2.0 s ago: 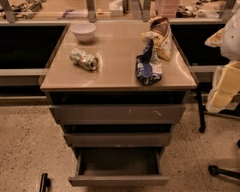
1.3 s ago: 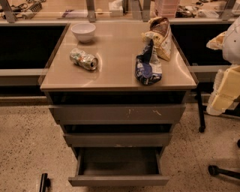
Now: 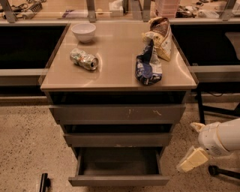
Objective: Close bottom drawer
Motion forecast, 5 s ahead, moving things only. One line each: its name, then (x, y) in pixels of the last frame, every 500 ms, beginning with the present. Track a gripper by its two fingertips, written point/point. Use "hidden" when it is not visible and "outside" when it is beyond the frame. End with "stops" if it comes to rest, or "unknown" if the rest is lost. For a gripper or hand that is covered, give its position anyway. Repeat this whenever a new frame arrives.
robot gripper: (191, 124)/(180, 169) (189, 137)/(176, 182) (180, 155)/(165, 190) (165, 173)/(157, 190) (157, 184)/(155, 189) (156, 185)/(155, 188) (156, 185)/(155, 188) (150, 182)/(149, 185) (141, 177)/(141, 180) (137, 178)/(137, 181) (135, 180)/(135, 183)

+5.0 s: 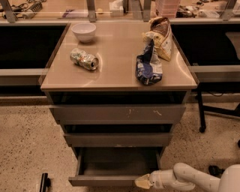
gray drawer: (119, 168) (119, 167) (119, 164) (119, 159) (119, 154) stops
robot gripper: (135, 180)/(135, 183) (134, 182)/(134, 185) (134, 177)/(134, 180) (134, 169)/(134, 172) (134, 162)/(134, 164) (133, 161)/(133, 163) (132, 158)/(132, 160) (132, 158)/(132, 160) (135, 159)/(135, 161) (138, 160)/(138, 162) (138, 160)/(138, 162)

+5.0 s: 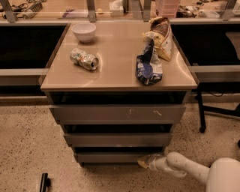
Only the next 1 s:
robot gripper: (138, 160)/(138, 162) (141, 157)/(133, 167) (143, 157)/(131, 172)

